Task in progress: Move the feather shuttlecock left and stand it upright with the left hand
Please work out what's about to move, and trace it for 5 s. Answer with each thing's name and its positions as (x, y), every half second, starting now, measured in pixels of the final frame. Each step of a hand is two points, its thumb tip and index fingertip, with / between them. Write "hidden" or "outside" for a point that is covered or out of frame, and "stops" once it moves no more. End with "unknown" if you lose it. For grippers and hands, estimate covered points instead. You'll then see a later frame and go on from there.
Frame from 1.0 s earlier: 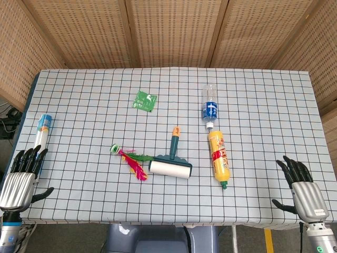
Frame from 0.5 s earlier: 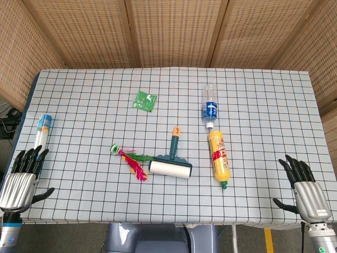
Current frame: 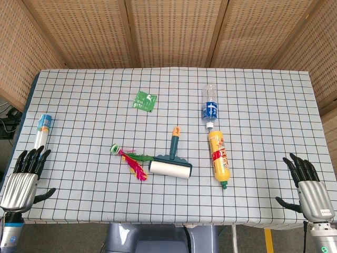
colorful feather shuttlecock: (132, 161) (132, 161) (132, 161) (132, 161) (132, 161) (132, 161) (132, 161) (130, 160) (117, 150) (107, 143) (110, 145)
left hand: (55, 189)/(50, 151) (64, 178)/(66, 150) (89, 163)/(92, 151) (116, 162)/(119, 154) (128, 165)/(132, 158) (134, 165)/(138, 159) (137, 164)/(140, 160) (137, 163)/(139, 160) (124, 151)/(126, 147) (111, 145)/(111, 142) (111, 147)/(111, 143)
right hand: (276, 198)/(283, 158) (279, 197)/(287, 157) (280, 195)/(290, 156) (283, 194)/(293, 155) (284, 193)/(295, 154) (285, 193)/(296, 154) (284, 194)/(295, 154) (283, 194)/(294, 155) stops

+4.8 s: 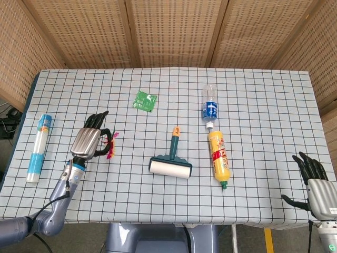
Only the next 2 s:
colorful feather shuttlecock: (107, 143) (114, 148) (111, 145) (108, 143) (108, 143)
left hand: (109, 145)/(110, 142) (113, 150)/(113, 146) (105, 149)/(101, 128) (92, 154)/(85, 119) (66, 173)/(63, 138)

